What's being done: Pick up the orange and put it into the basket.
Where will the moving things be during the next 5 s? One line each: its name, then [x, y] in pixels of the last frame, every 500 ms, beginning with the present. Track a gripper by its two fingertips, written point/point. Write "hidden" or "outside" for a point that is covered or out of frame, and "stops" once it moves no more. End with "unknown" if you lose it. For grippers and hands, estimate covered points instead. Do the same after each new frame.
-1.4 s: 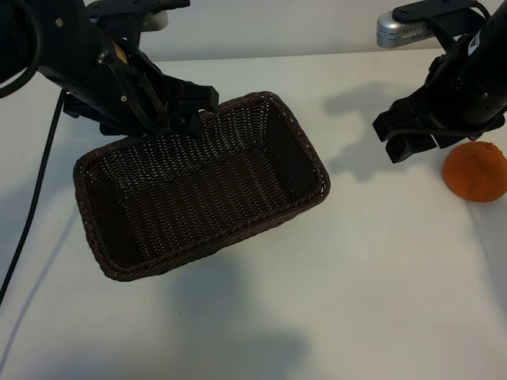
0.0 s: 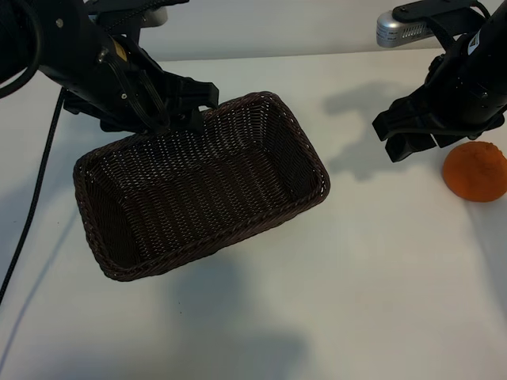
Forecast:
dark brown wicker basket: [202, 186] [202, 186] [202, 186] [202, 186] [202, 186] [202, 186] [202, 186] [202, 186] [202, 186] [202, 186] [211, 180]
robot's left gripper: [159, 125]/[200, 124] [89, 124]/[136, 120] [34, 195]/[83, 182] [44, 210]/[88, 190] [58, 218]/[99, 196] [59, 232]/[99, 211] [70, 234]/[109, 215] [92, 241]/[129, 224] [98, 241]/[135, 223] [102, 238]/[134, 222] [115, 229]/[126, 223]

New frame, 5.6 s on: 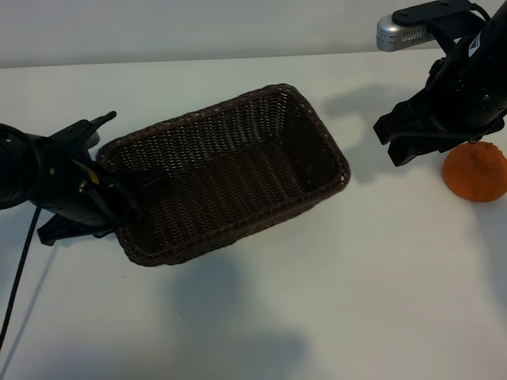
dark brown wicker basket: [223, 175] [213, 166] [218, 154] [206, 124] [215, 117] [241, 126] [259, 139] [278, 145] [281, 144] stops
robot's left gripper: [131, 223]/[140, 218] [118, 209]/[127, 204] [119, 193]/[128, 188] [88, 149]/[97, 144] [119, 141]/[127, 138] [157, 131]/[165, 129] [169, 144]/[177, 142] [192, 150]/[200, 148] [194, 153]/[202, 151] [190, 158]/[212, 151] [172, 147]/[208, 138]

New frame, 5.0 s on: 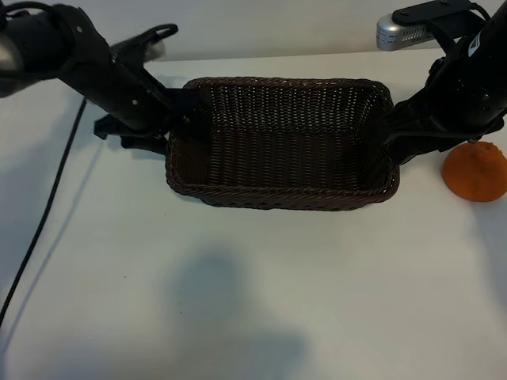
robot's left gripper: [172, 147]/[208, 138] [162, 132]/[199, 123] [129, 106]/[169, 101] [97, 88]/[139, 88] outside/[17, 59] outside outside outside outside outside outside

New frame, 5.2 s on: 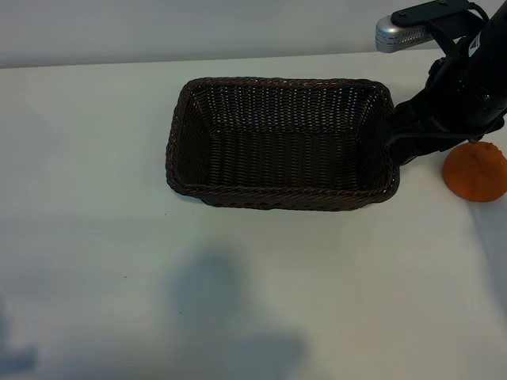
orange: [475, 172] [475, 172] [475, 172] [475, 172] [475, 172] [475, 172] [475, 172] [475, 174] [477, 173] [492, 147] [505, 121]
robot's right gripper: [398, 157]/[434, 145] [398, 157]/[434, 145] [401, 139]/[439, 127] [457, 127]/[497, 121] [461, 138]/[499, 134] [468, 153]/[505, 152] [469, 152]/[505, 152] [464, 170]/[498, 169] [479, 169]/[485, 169] [490, 149]/[496, 149] outside

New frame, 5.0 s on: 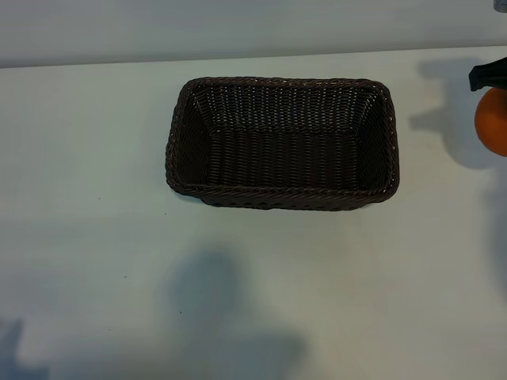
orange: [505, 121] [487, 111] [406, 118] [358, 128] [327, 138] [316, 150] [317, 163] stops
robot's right gripper: outside [505, 105]/outside [412, 93]/[417, 92] [348, 107]/[353, 105] [326, 124]/[330, 122] [315, 140]/[319, 138] [316, 159]/[320, 157] [312, 164]/[326, 157] [305, 172]/[342, 155] [300, 124]/[337, 109] [307, 99]/[345, 83]

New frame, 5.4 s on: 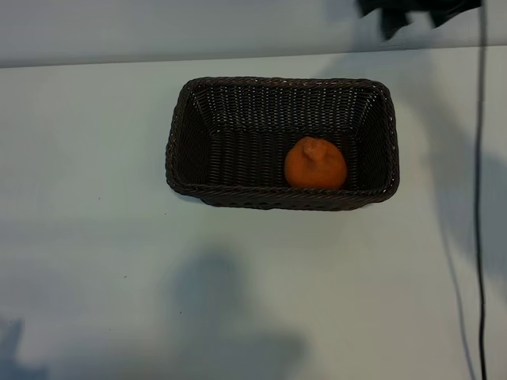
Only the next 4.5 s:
robot's right gripper: [389, 32]/[431, 22] outside outside outside outside outside outside outside outside outside

